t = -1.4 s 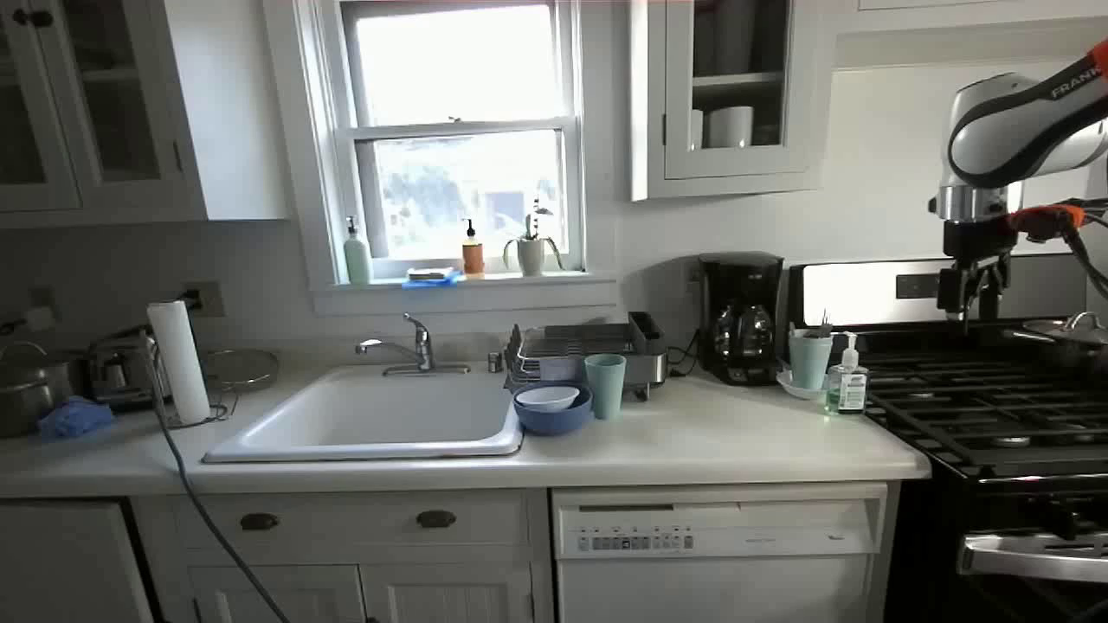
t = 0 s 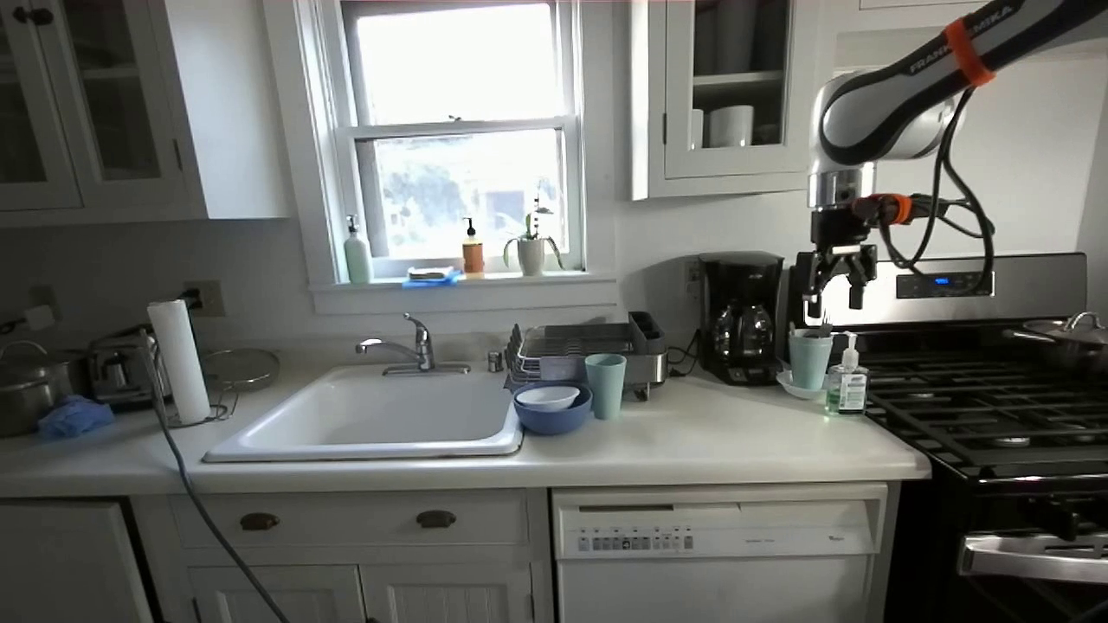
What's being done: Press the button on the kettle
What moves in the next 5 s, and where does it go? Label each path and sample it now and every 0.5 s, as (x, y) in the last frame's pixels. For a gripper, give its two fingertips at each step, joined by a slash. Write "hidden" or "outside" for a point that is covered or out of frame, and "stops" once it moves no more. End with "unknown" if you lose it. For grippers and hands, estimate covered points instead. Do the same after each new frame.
gripper: (854, 309)/(816, 317) (806, 344)/(761, 349) (799, 365)/(751, 367) (798, 366)/(750, 369) (775, 368)/(737, 369) (755, 374)/(741, 373) (745, 374)/(744, 374) stops

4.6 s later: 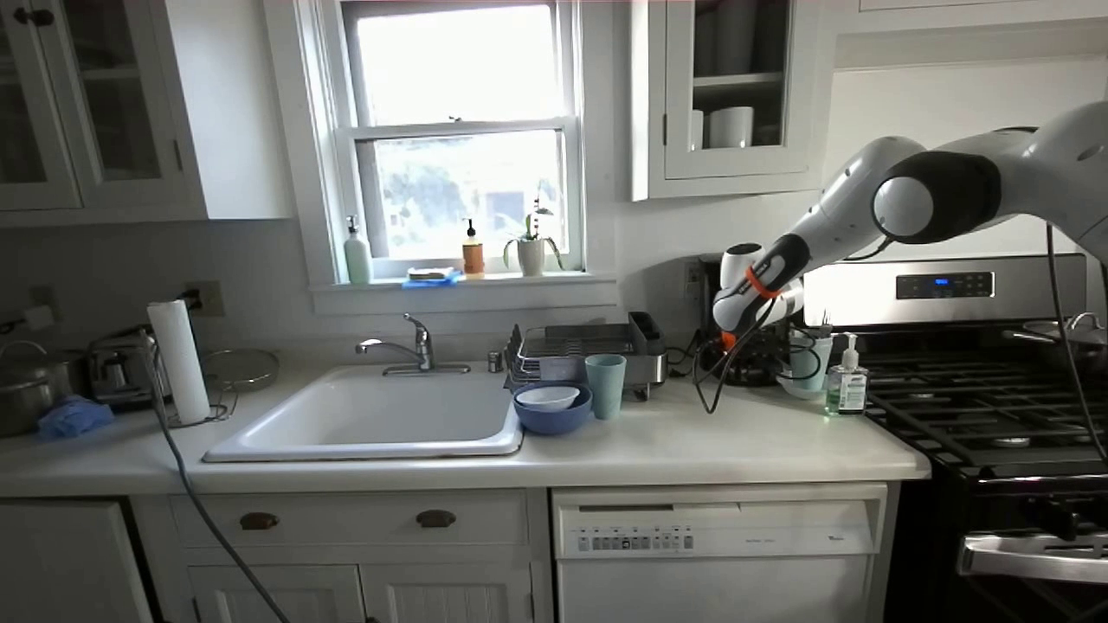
gripper: (738, 378)/(737, 377) (738, 377)/(737, 377) (738, 377)/(737, 377) (740, 377)/(739, 377) (740, 377)/(739, 377) (740, 377)/(739, 377) (730, 380)/(730, 380) (734, 378)/(733, 378) (758, 371)/(756, 370) (811, 333)/(785, 329) (853, 298)/(803, 289)

